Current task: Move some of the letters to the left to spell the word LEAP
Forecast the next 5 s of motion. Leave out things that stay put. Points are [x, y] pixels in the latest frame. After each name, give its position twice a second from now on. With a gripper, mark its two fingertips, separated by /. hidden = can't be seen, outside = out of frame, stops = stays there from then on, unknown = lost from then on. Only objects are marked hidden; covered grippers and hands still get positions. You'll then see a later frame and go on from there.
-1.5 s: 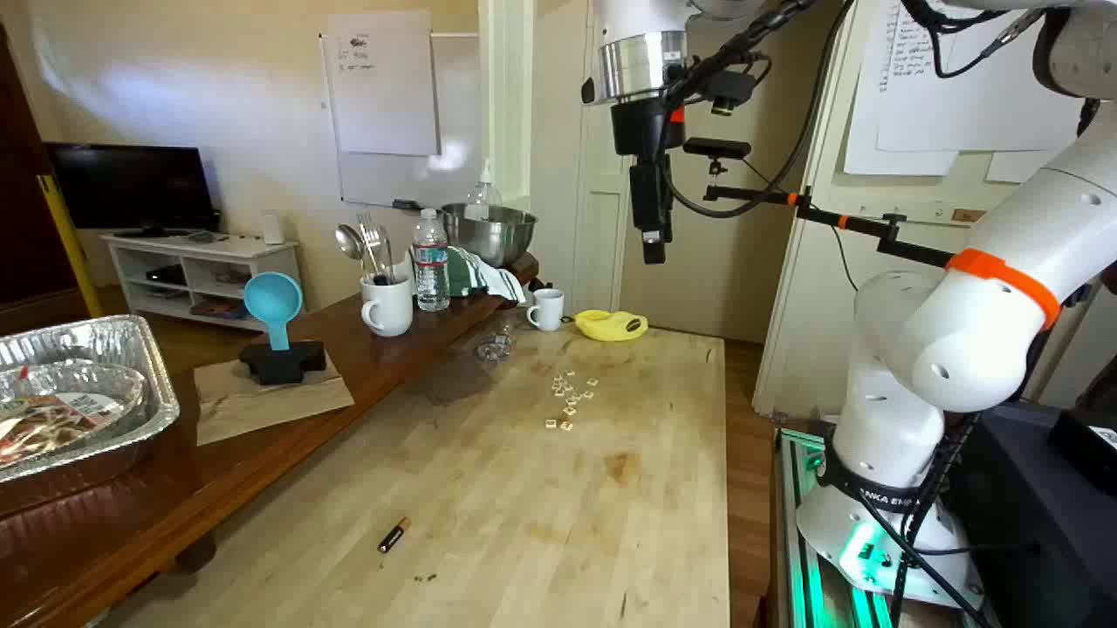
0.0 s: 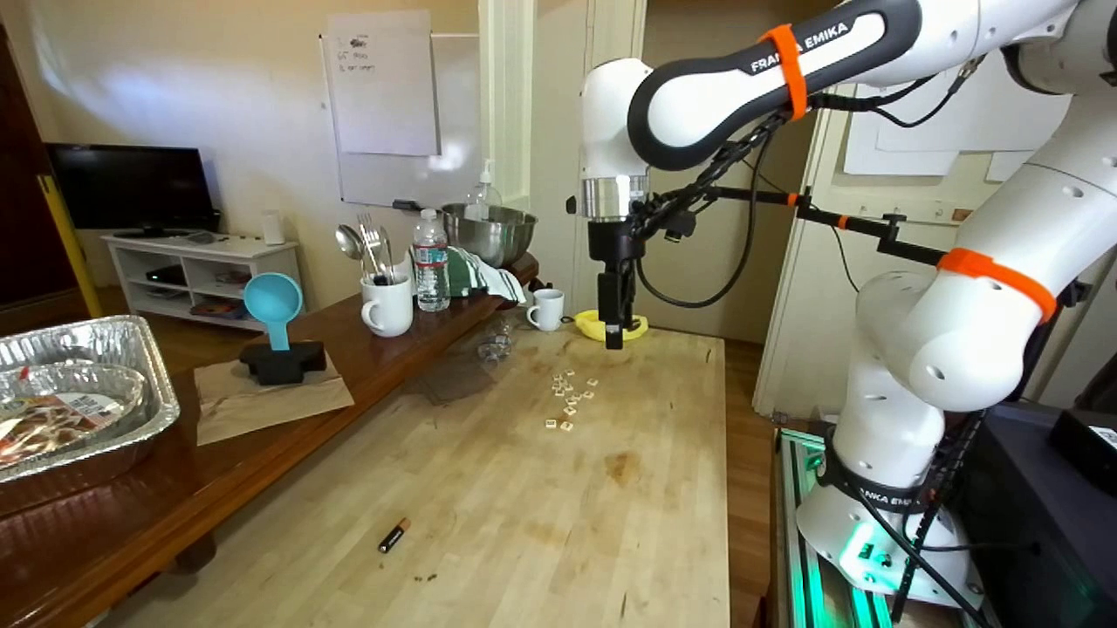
gripper: [625, 327]/[616, 347] [617, 348]/[606, 369] [616, 347]/[607, 370] [593, 358]/[596, 386] [582, 388]/[585, 401] [576, 404]/[576, 404] [571, 413]/[571, 413] [571, 421]/[571, 421] stops

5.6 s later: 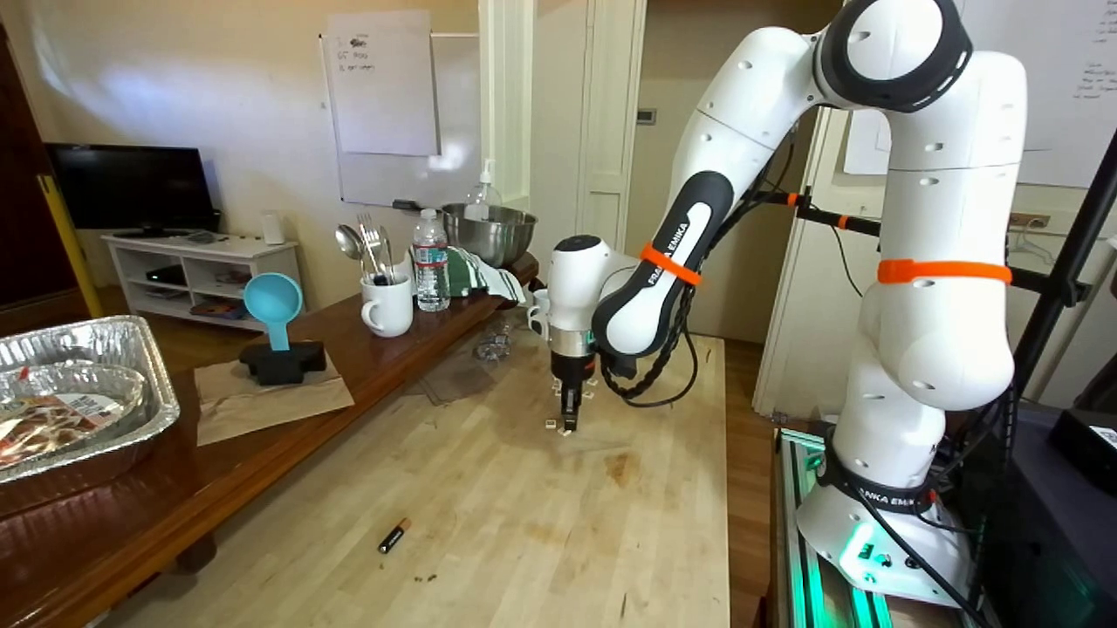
gripper: [570, 427]/[570, 427] [566, 428]/[566, 428] [563, 428]/[563, 428] [562, 427]/[562, 428] [562, 427]/[562, 427] [558, 420]/[558, 420] [563, 403]/[562, 404] [571, 395]/[571, 395] [576, 398]/[576, 398] [572, 397]/[572, 397] [564, 400]/[564, 400]

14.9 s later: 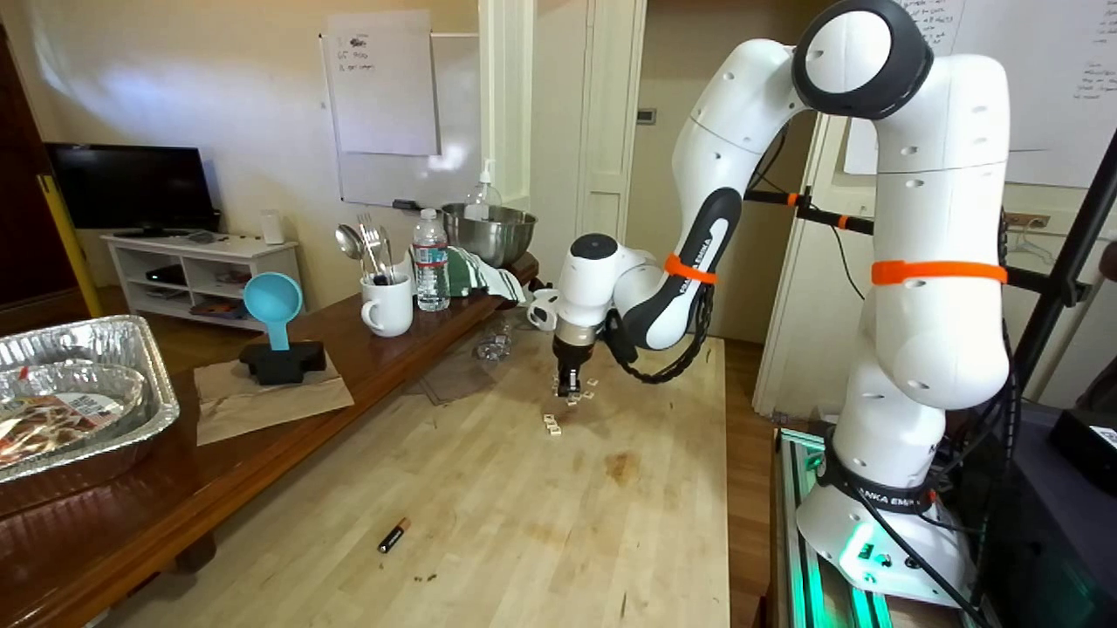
cream letter tile: [571, 401] [571, 401] [571, 401] [567, 404] [564, 406] [557, 410] [552, 412] stops

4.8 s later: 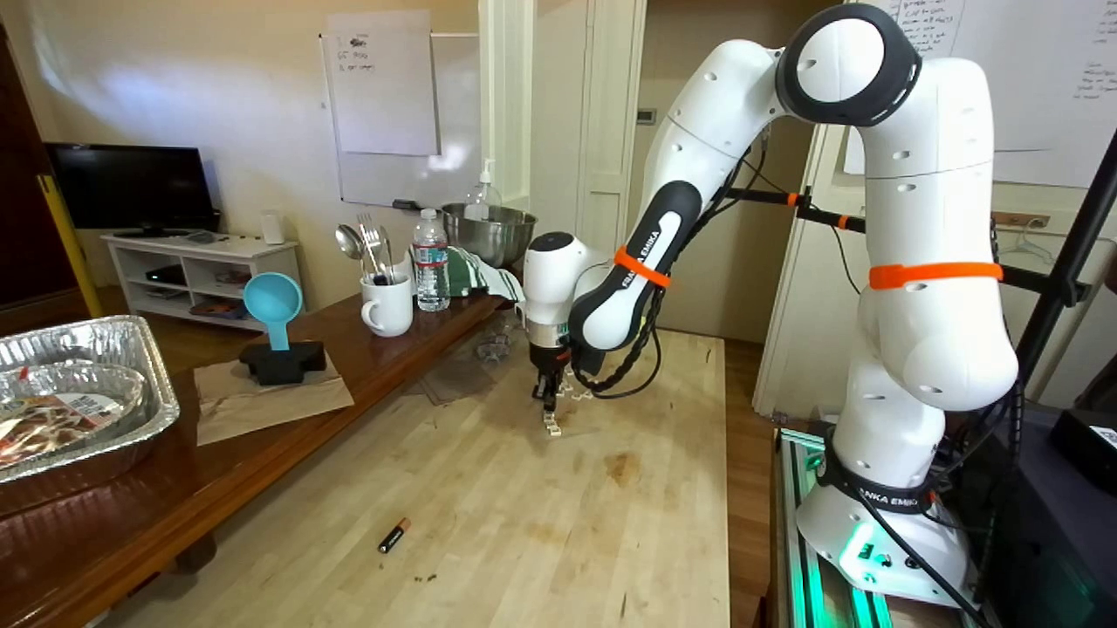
gripper: [550, 408]/[550, 408] [549, 408]/[549, 408] [547, 404]/[547, 404] [545, 397]/[545, 397] [549, 386]/[549, 386] [558, 378]/[558, 378] [560, 373]/[560, 373] [561, 371]/[561, 372] [562, 372]/[562, 372] [560, 384]/[560, 384] [558, 393]/[558, 393]

